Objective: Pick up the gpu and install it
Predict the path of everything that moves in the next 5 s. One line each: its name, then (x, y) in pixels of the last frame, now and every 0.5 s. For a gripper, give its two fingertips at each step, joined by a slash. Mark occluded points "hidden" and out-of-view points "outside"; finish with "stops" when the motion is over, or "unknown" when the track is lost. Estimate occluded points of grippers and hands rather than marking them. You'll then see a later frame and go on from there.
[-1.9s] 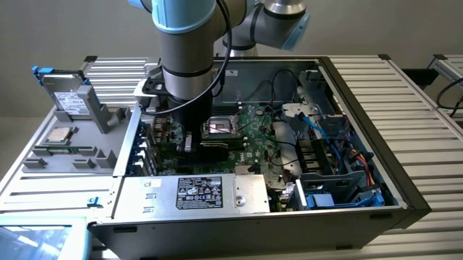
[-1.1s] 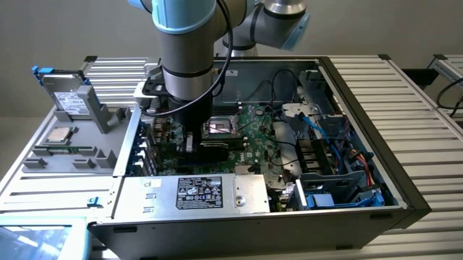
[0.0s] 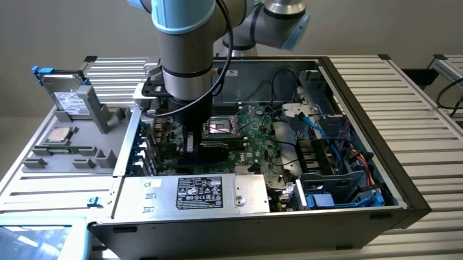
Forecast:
graphics card: (189, 152) (189, 152) (189, 152) (188, 152) (189, 151) (189, 149) (190, 147) (195, 144) (202, 140) stops
gripper: (196, 152)/(196, 159) (196, 152)/(196, 159) (196, 152)/(196, 159) (195, 153)/(195, 160) (196, 153)/(195, 160) (196, 152)/(195, 159) (197, 147)/(196, 154) (203, 141)/(202, 148) (210, 139)/(209, 146) stops

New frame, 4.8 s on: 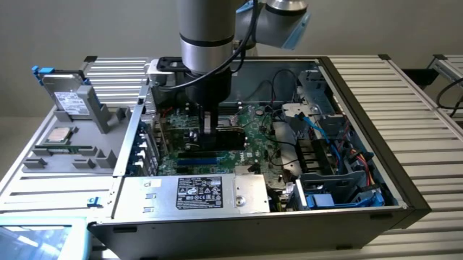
graphics card: (204, 137) (200, 140) (196, 143) (193, 145) (191, 147) stops
gripper: (210, 139)/(209, 146) (205, 142)/(205, 149) (203, 145)/(202, 152) (200, 148)/(200, 155) (199, 149)/(198, 156) stops

